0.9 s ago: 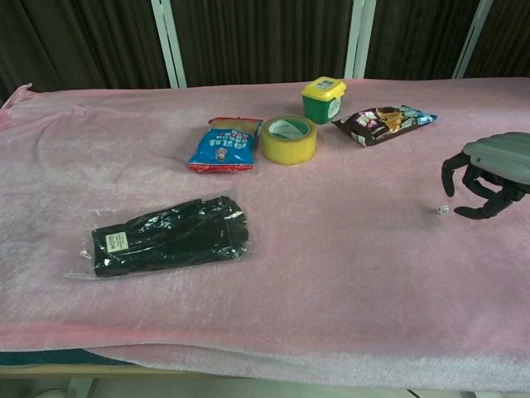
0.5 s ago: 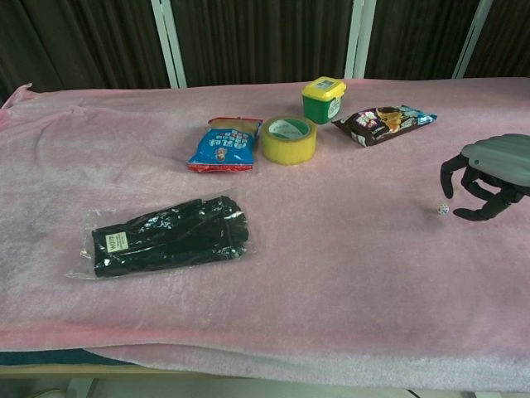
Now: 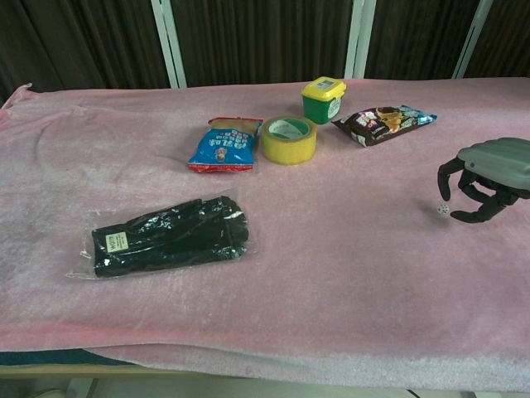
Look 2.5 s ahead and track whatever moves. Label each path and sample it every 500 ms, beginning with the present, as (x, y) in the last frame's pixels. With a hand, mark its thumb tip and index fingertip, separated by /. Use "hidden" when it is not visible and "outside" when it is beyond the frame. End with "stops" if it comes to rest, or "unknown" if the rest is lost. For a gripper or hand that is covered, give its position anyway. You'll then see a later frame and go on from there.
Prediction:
small white die: (443, 210) (443, 210) (441, 203) (422, 186) (346, 206) (330, 212)
robot hand: (452, 215)/(446, 199) (443, 216)/(442, 204) (438, 209)/(441, 199) (417, 192)/(421, 184) (386, 153)/(373, 102) (472, 130)/(468, 70)

